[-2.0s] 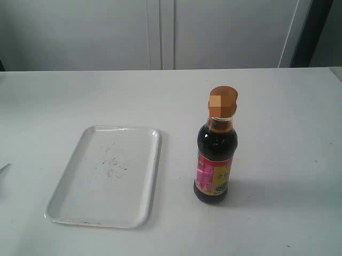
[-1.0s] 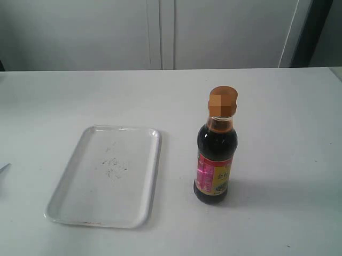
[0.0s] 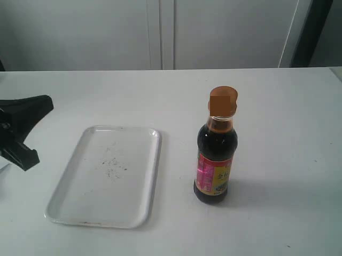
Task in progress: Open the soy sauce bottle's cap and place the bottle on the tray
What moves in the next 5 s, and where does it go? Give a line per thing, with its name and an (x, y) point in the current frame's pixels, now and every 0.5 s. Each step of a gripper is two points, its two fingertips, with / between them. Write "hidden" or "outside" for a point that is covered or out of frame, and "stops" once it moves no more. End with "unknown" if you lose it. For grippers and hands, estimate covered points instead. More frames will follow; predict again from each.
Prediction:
robot's left gripper: (53, 99)/(55, 100) (109, 126)/(110, 127) (133, 124)/(158, 162) (167, 127)/(191, 169) (189, 121)/(215, 157) (214, 129)/(241, 164) (226, 130)/(255, 164) (232, 136)/(250, 160) (234, 137)/(251, 163) stops

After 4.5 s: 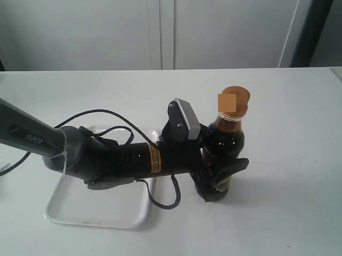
robot's right gripper: outside outside (306, 24)/(307, 24) (259, 77)/(259, 77) (243, 90)/(243, 90) (238, 96)/(238, 96) (239, 89)/(239, 89) (228, 76)/(228, 76) (273, 63)/(274, 63) (302, 93)/(302, 93) (309, 116)/(309, 116)

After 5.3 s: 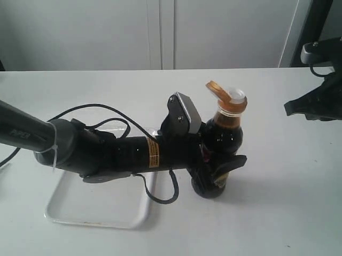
soy sauce bottle with flip cap: (221, 143) (221, 122) (172, 111) (134, 114) (112, 118) (98, 117) (99, 120) (99, 125) (94, 130) (89, 132) (87, 135)
robot's left gripper: (232, 132)/(250, 157) (232, 110)/(251, 136) (184, 100)/(202, 123) (142, 104)/(161, 127) (122, 109)/(144, 127) (104, 109)/(129, 120) (105, 110)/(130, 118) (104, 116)/(128, 125) (98, 121)/(124, 132) (92, 123)/(129, 139) (80, 127)/(119, 144)

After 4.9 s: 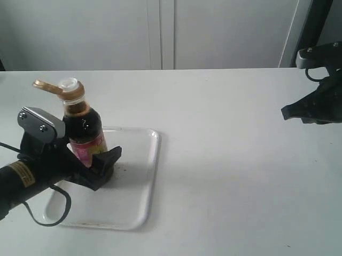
robot's left gripper: (84, 128)/(123, 145) (69, 128)/(110, 146) (64, 119)/(105, 138) (43, 97)/(89, 118) (22, 49)/(71, 66) (29, 3)/(32, 4) (21, 19)/(24, 19) outside outside outside outside
robot's right gripper: (302, 119)/(302, 119) (302, 119)/(302, 119) (302, 118)/(302, 118) (302, 117)/(302, 117) (302, 117)/(302, 117) (302, 116)/(302, 116) (306, 111)/(306, 111) (326, 107)/(326, 107) (341, 81)/(341, 81) outside outside

